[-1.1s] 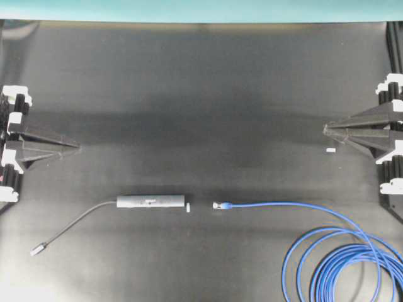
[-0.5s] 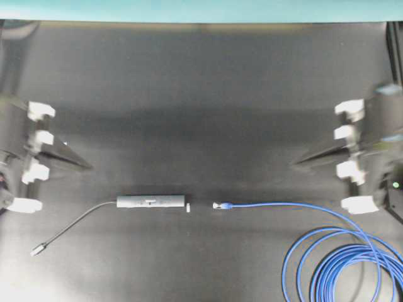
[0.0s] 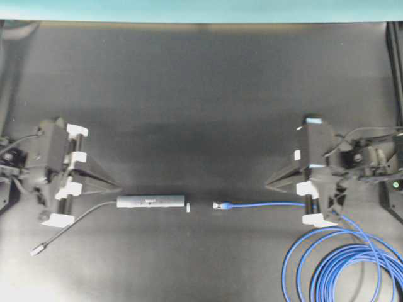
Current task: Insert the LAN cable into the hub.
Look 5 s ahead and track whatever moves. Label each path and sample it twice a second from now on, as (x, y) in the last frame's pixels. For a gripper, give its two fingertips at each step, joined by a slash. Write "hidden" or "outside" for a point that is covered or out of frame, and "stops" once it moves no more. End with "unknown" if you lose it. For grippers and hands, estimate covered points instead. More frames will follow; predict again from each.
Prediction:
silver USB hub: (150, 201) (150, 201) (150, 201) (150, 201) (150, 200) (147, 199) (145, 198) (144, 198) (144, 198) (148, 197) (156, 195)
blue LAN cable plug: (222, 206) (222, 206) (222, 206) (222, 206) (222, 206) (222, 206) (222, 206) (222, 206) (222, 206) (220, 204) (213, 200)
robot's left gripper: (129, 182)/(129, 186) (138, 170)/(133, 204) (151, 172)/(148, 205) (160, 187)/(157, 218) (160, 196)/(159, 210) (166, 188)/(164, 202) (162, 188)/(161, 203) (161, 190)/(160, 205) (161, 190)/(160, 205) (164, 189)/(163, 204) (173, 185)/(171, 200)
robot's right gripper: (265, 185)/(265, 179) (258, 193)/(257, 176) (258, 204)/(257, 167) (258, 205)/(257, 169) (260, 213)/(258, 177) (245, 220)/(243, 185) (230, 227)/(228, 195) (223, 215)/(223, 184) (223, 215)/(222, 193) (222, 210)/(222, 199) (211, 207)/(211, 196)

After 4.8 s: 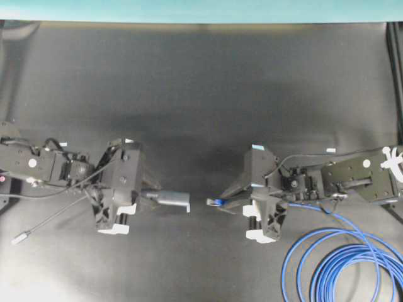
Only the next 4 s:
silver USB hub: (155, 196) (157, 195) (159, 194) (160, 192) (161, 192) (165, 193) (165, 194) (163, 194) (161, 194)
blue LAN cable plug: (216, 202) (210, 198) (204, 194) (204, 196) (205, 197) (206, 198) (205, 199) (202, 200) (199, 200)
robot's left gripper: (171, 187)/(169, 203) (175, 185)/(174, 201) (178, 186)/(176, 202) (179, 181)/(177, 197) (181, 183)/(179, 199) (185, 186)/(183, 202) (193, 187)/(191, 203) (188, 187)/(186, 202) (182, 188)/(180, 203)
robot's right gripper: (216, 207)/(216, 196) (209, 200)/(209, 189) (203, 199)/(203, 188) (203, 200)/(204, 189) (202, 202)/(203, 191) (205, 202)/(205, 191) (203, 203)/(203, 192) (201, 204)/(201, 193) (207, 221)/(208, 185)

